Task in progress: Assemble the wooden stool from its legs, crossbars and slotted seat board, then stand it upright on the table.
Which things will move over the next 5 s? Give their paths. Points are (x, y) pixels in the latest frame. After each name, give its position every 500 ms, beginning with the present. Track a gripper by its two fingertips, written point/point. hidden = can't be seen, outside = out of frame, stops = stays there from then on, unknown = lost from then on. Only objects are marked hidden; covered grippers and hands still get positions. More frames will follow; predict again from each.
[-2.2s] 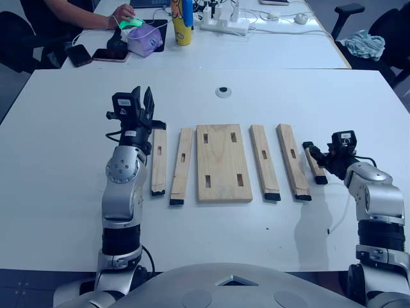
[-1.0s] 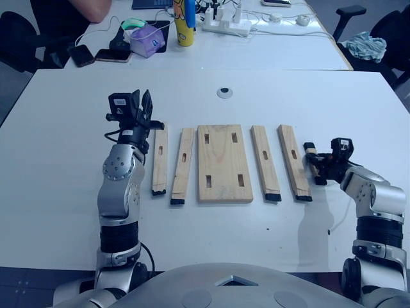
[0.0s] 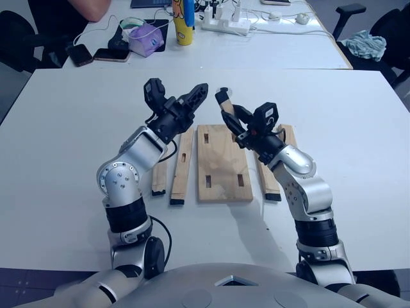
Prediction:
short wooden crossbar with black ends: (233, 118) (221, 123) (221, 122) (203, 120) (176, 121) (163, 135) hidden hidden hidden hidden hidden
slotted wooden stool leg: (182, 166) (182, 166) (182, 166) (182, 166) (182, 166) (182, 166) (182, 166) (183, 166) (183, 168) (179, 178) (171, 174)
left gripper: (201, 85)/(208, 83) (210, 96)/(218, 96) (209, 96)/(215, 98) (189, 93)/(195, 96) (160, 93)/(165, 95) (146, 111)/(152, 113) (155, 113)/(160, 115) (164, 114)/(168, 116) (172, 119)/(176, 121) (175, 133)/(179, 135) (165, 132)/(169, 134)
right gripper: (221, 110)/(233, 105) (208, 117)/(218, 110) (207, 118)/(218, 110) (216, 131)/(226, 123) (228, 145)/(238, 138) (230, 136)/(241, 130) (226, 137)/(236, 130) (222, 137)/(232, 130) (220, 138)/(230, 131) (223, 138)/(234, 130) (222, 130)/(234, 122)

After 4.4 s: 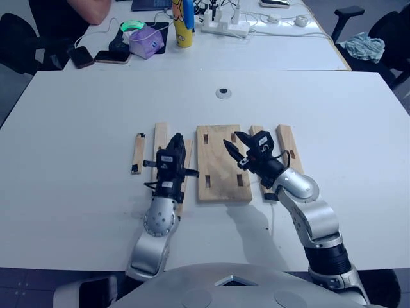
short wooden crossbar with black ends: hidden hidden (156, 151) (158, 140) (169, 140) stops
slotted wooden stool leg: (181, 179) (173, 175) (165, 170) (167, 161) (174, 162) stops
slotted wooden stool leg: (160, 159) (156, 158) stops
left gripper: (177, 133)/(181, 135) (167, 133)/(171, 134) (156, 132)/(161, 133) (157, 119)/(161, 121) (169, 120)/(173, 121) (163, 126)/(175, 126) (152, 80)/(165, 81) (170, 77)/(177, 75) (174, 79)/(181, 77) (172, 89)/(177, 88) (168, 88)/(173, 87)
right gripper: (223, 139)/(234, 132) (222, 132)/(234, 123) (222, 124)/(233, 115) (222, 117)/(234, 108) (222, 116)/(234, 108) (222, 118)/(234, 110) stops

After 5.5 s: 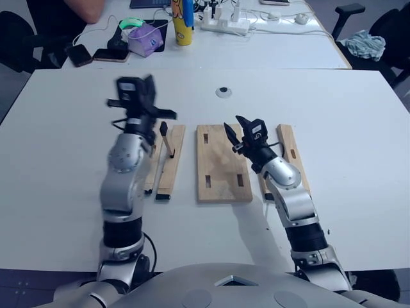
short wooden crossbar with black ends: (168, 140) (168, 140) (169, 111) (171, 81) (175, 56) (190, 54) (202, 70) (201, 72) (221, 84) (254, 101) (255, 105)
slotted wooden stool leg: (172, 162) (172, 162) (179, 136) (185, 109) (197, 88) (228, 91) (238, 108) (238, 110) (257, 115) (288, 122) (292, 121)
left gripper: (143, 78)/(152, 74) (156, 169)/(170, 169) (162, 146)/(178, 148) (168, 122)/(186, 126) (177, 104)/(195, 111) (193, 112)/(209, 121) (203, 127)/(217, 137) (203, 127)/(216, 137) (213, 148)/(223, 161) (229, 181)/(236, 200) (229, 184)/(233, 203)
right gripper: (224, 123)/(236, 116) (236, 116)/(249, 111) (237, 110)/(248, 107) (237, 104)/(248, 102) (239, 94)/(246, 96) (249, 74)/(240, 83) (252, 75)/(242, 82) (254, 81)/(246, 83) (271, 89)/(265, 89) (300, 100)/(295, 97) (301, 101)/(297, 96)

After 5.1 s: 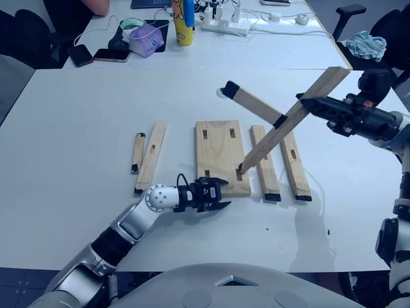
short wooden crossbar with black ends: (254, 105) (236, 124) (220, 140) (213, 146) (208, 161) (212, 156) (214, 154) (213, 156) (213, 156) (207, 156) (209, 155)
slotted wooden stool leg: (291, 121) (273, 134) (257, 145) (252, 145) (247, 160) (251, 153) (253, 150) (253, 153) (253, 153) (247, 153) (248, 153)
slotted wooden seat board: (221, 158) (216, 161) (212, 162) (213, 162) (211, 164) (213, 160) stops
left gripper: (229, 183)/(232, 202) (220, 185)/(221, 205) (213, 187)/(212, 207) (214, 188)/(213, 207) (213, 188)/(215, 207) (221, 189)/(225, 208) (225, 186)/(232, 204) (223, 180)/(232, 197) (220, 180)/(228, 196) (215, 179)/(223, 195) (217, 177)/(225, 193)
right gripper: (300, 101)/(296, 96) (278, 120)/(275, 111) (258, 136)/(256, 123) (249, 142)/(247, 126) (240, 165)/(242, 145) (248, 162)/(251, 145) (268, 128)/(270, 116) (276, 80)/(278, 73) (241, 78)/(243, 76) (240, 93)/(241, 90) (279, 110)/(281, 107)

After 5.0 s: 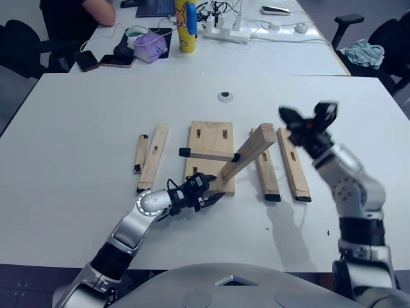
slotted wooden stool leg: (248, 153) (255, 149) stops
slotted wooden stool leg: (265, 163) (265, 163) (266, 163) (270, 152) (290, 88) (293, 31) (239, 107) (205, 155) (204, 162) (200, 171) (171, 172)
left gripper: (217, 177)/(225, 193) (230, 176)/(239, 193) (217, 183)/(225, 203) (207, 172)/(214, 193) (198, 98)/(207, 126) (167, 73)/(181, 97) (173, 104)/(186, 129) (183, 125)/(192, 150) (195, 133)/(197, 152) (193, 146)/(195, 160) (166, 153)/(169, 165)
right gripper: (279, 110)/(281, 107) (264, 155)/(279, 154) (258, 164)/(275, 163) (263, 159)/(278, 157) (282, 98)/(297, 94) (286, 20)/(299, 18) (251, 121)/(259, 108) (228, 184)/(233, 164) (226, 190)/(231, 169) (235, 194)/(235, 173) (237, 205)/(234, 187)

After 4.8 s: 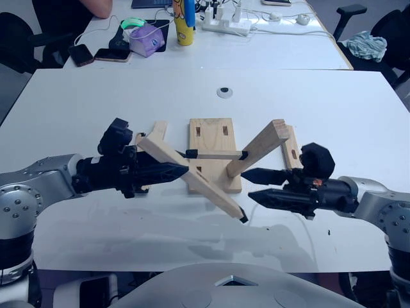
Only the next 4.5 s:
short wooden crossbar with black ends: (216, 154) (216, 154) (224, 144) (227, 139) (228, 135) (229, 134) (229, 134) (231, 134) (234, 133) (236, 133)
slotted wooden stool leg: (258, 149) (258, 149) (263, 136) (265, 128) (265, 124) (265, 123) (266, 124) (267, 125) (269, 125) (271, 126)
slotted wooden seat board: (213, 156) (213, 156) (215, 149) (216, 144) (215, 142) (216, 141) (217, 141) (219, 141) (221, 142) (223, 142)
slotted wooden stool leg: (192, 177) (140, 164) (140, 149) (148, 140) (161, 136) (174, 136) (182, 135) (189, 134) (196, 133) (204, 132)
left gripper: (187, 156)/(189, 169) (134, 150)/(139, 160) (134, 134)/(141, 145) (143, 126)/(151, 137) (156, 122)/(165, 135) (171, 123)/(179, 137) (182, 123)/(187, 139) (191, 122)/(195, 139) (199, 122)/(203, 137) (207, 122)/(210, 135)
right gripper: (247, 194)/(240, 175) (221, 222)/(224, 207) (228, 192)/(231, 186) (231, 175)/(233, 172) (229, 165)/(232, 163) (224, 160)/(226, 157) (222, 160)/(224, 157) (220, 156)/(222, 153) (218, 148)/(220, 145) (215, 141)/(218, 138)

